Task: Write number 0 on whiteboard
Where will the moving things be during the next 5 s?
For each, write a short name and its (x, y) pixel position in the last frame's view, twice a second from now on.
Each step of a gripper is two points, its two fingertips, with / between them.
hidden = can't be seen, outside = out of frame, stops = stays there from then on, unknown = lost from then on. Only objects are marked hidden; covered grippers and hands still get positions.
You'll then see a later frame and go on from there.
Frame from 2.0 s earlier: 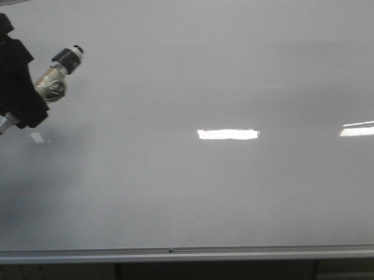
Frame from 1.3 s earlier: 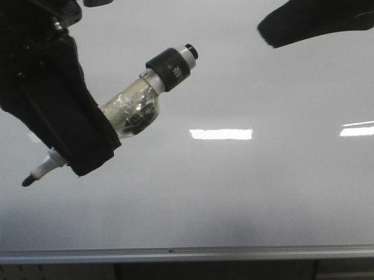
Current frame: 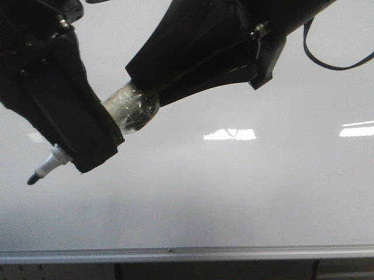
tape-wrapped whiteboard marker: (114, 111) (121, 128) (277, 154) (309, 10) hidden (257, 0) (254, 0) (261, 17) (267, 29) (272, 13) (269, 0)
robot's left gripper: (106, 150)/(109, 149) (109, 145)/(123, 143) (107, 147)/(119, 145) (109, 149)/(109, 149) (109, 149)/(109, 149) (109, 149)/(109, 149) (109, 149)/(109, 149) (112, 147)/(112, 147) stops
robot's right gripper: (149, 68)/(163, 84) (152, 75)/(165, 90) (266, 126)/(278, 132) outside outside outside outside outside (273, 11)/(284, 10) outside outside

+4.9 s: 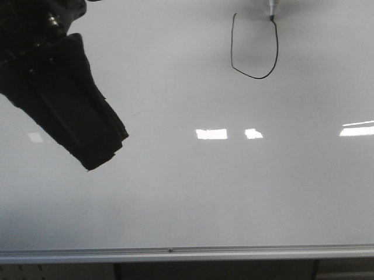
tape-wrapped whiteboard marker: (275, 0) (232, 0) (222, 0) (211, 23) (193, 38) (176, 34) (151, 37) (107, 64) hidden hidden hidden
robot's left gripper: (112, 146)/(112, 146) (113, 146)/(113, 146) (113, 146)/(113, 146) (139, 127)/(153, 109) (158, 110)/(173, 85) (167, 98)/(171, 91) (156, 109)/(159, 105) (76, 117)/(80, 118) outside outside outside
robot's right gripper: outside outside outside outside outside/(202, 11) outside/(194, 1) outside/(196, 2) outside outside outside outside

